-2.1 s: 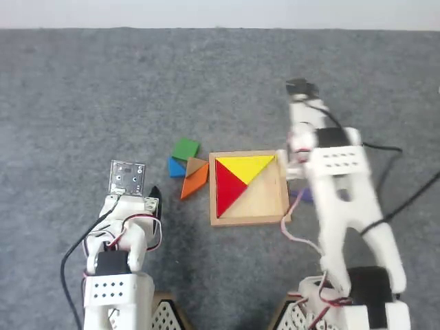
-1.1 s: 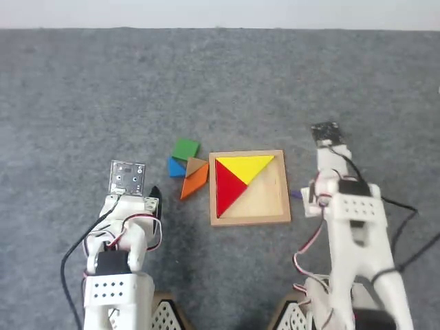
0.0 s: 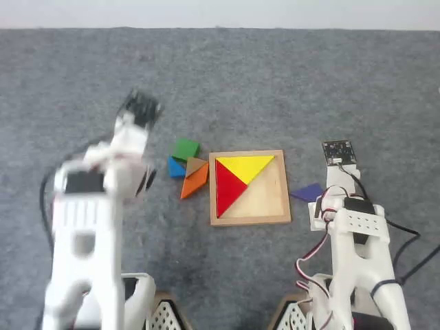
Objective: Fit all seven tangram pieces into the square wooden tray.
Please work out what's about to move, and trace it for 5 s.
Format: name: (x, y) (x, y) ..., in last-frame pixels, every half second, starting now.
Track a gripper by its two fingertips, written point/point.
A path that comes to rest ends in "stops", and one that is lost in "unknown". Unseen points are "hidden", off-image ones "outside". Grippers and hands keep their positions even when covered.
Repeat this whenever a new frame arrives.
orange parallelogram: (195, 181) (195, 181) (195, 181) (195, 182) (195, 182) (195, 182) (195, 182) (195, 182) (194, 183) (191, 187) (188, 188)
small tan triangle: (195, 166) (195, 166) (188, 162) (181, 158) (179, 157) (182, 159) (185, 162) hidden hidden hidden hidden
green square: (185, 149) (185, 149) (179, 147) (174, 145) (173, 144) hidden hidden hidden (177, 142) stops
left gripper: (134, 175)/(151, 175) (175, 146)/(197, 151) (172, 146)/(193, 152) (170, 147)/(190, 152) (173, 150)/(194, 158) (176, 154)/(196, 164) (182, 165)/(200, 174) (186, 182)/(204, 191) (182, 185)/(199, 195) (174, 191)/(188, 203) (172, 197)/(186, 210)

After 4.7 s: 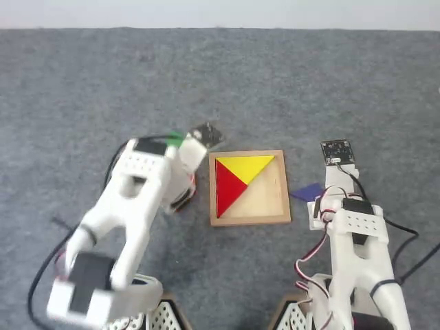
orange parallelogram: (189, 188) (188, 188) (186, 187) (183, 186) (183, 185) (191, 184) (200, 183) (214, 182) (247, 178) (267, 178) (266, 181)
left gripper: (169, 196)/(181, 208) (173, 198)/(189, 211) (176, 198)/(194, 211) (173, 187)/(189, 199) (173, 179)/(187, 190) (183, 178)/(197, 190) (193, 178)/(207, 190) (208, 176)/(222, 188) (241, 171)/(257, 182) (260, 170)/(277, 178) (258, 171)/(276, 178)
right gripper: (324, 205)/(334, 204) (324, 205)/(334, 204) (324, 205)/(334, 204) (324, 205)/(334, 204) (324, 205)/(334, 204) (324, 205)/(334, 204) (324, 205)/(334, 204) (326, 205)/(336, 205) (335, 206)/(344, 206) (340, 206)/(349, 207) (340, 206)/(349, 207)

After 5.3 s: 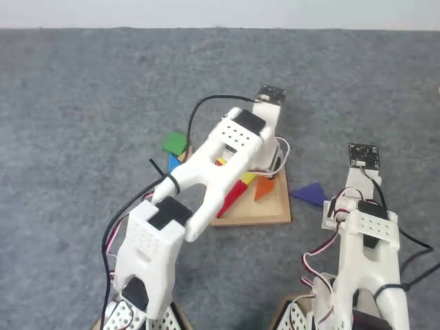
left gripper: (257, 170)/(274, 177) (256, 169)/(274, 177) (258, 177)/(274, 186) (260, 185)/(275, 196) (263, 186)/(277, 198) (269, 174)/(283, 184) (219, 160)/(236, 166) (161, 154)/(179, 157) (165, 157)/(184, 160) (176, 158)/(195, 162) (180, 158)/(197, 163)

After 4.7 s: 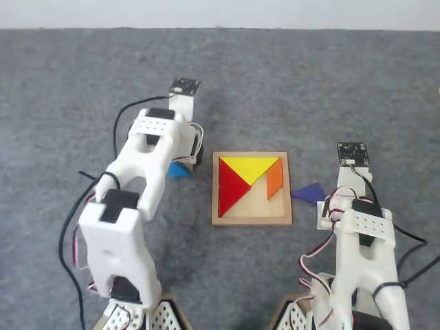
square wooden tray: (252, 188) (252, 188) (252, 188) (252, 188) (256, 188) (261, 189) stops
large red triangle: (231, 188) (231, 188) (231, 188) (231, 188) (235, 189) (239, 190) stops
small tan triangle: (188, 161) (188, 162) (221, 176) (255, 189) (266, 189) (268, 193) (269, 194) (269, 192) (269, 192) (269, 186) (270, 185)
purple triangle: (311, 195) (311, 195) (311, 195) (311, 195) (316, 195) (320, 195) stops
left gripper: (179, 157)/(199, 162) (180, 159)/(196, 164) (216, 170)/(231, 178) (252, 182)/(267, 192) (263, 181)/(277, 191) (269, 181)/(284, 192) (262, 183)/(276, 193) (260, 173)/(274, 182) (261, 175)/(275, 184) (253, 172)/(268, 181) (249, 178)/(264, 187)

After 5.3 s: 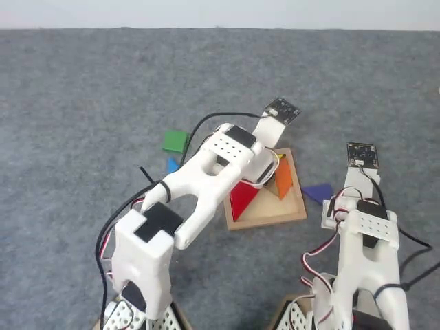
green square: (175, 141) (175, 141) (175, 141) (176, 142) (177, 146) (177, 151) hidden (259, 199) (267, 202) stops
left gripper: (252, 177)/(267, 185) (244, 165)/(259, 174) (196, 150)/(216, 157) (164, 142)/(188, 147) (167, 145)/(192, 150) (184, 157)/(205, 164) (224, 178)/(242, 189) (248, 191)/(267, 205) (259, 195)/(279, 210) (259, 193)/(278, 207) (256, 189)/(275, 202)
right gripper: (339, 206)/(349, 206) (339, 206)/(349, 206) (332, 205)/(342, 205) (328, 205)/(337, 204) (328, 205)/(338, 204) (331, 205)/(340, 205) (338, 206)/(347, 207) (347, 207)/(356, 209) stops

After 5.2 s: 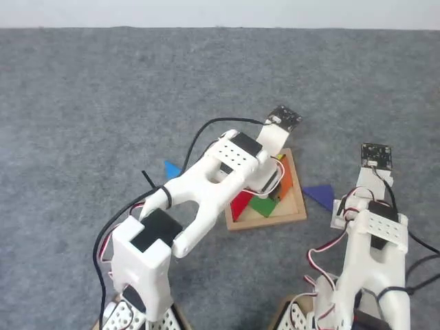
purple triangle: (321, 195) (321, 195) (321, 195) (321, 195) (321, 195) (321, 195) (321, 195) (317, 185) (310, 170) stops
left gripper: (254, 187)/(274, 199) (204, 168)/(231, 175) (166, 163)/(195, 164) (159, 162)/(187, 161) stops
right gripper: (348, 207)/(357, 209) (345, 206)/(355, 207) (343, 189)/(354, 189) (336, 185)/(348, 179) (326, 196)/(339, 182) (321, 205)/(335, 186) (322, 209)/(334, 188) (322, 198)/(332, 180) (313, 183)/(324, 165) (309, 185)/(320, 165) (308, 187)/(318, 166)

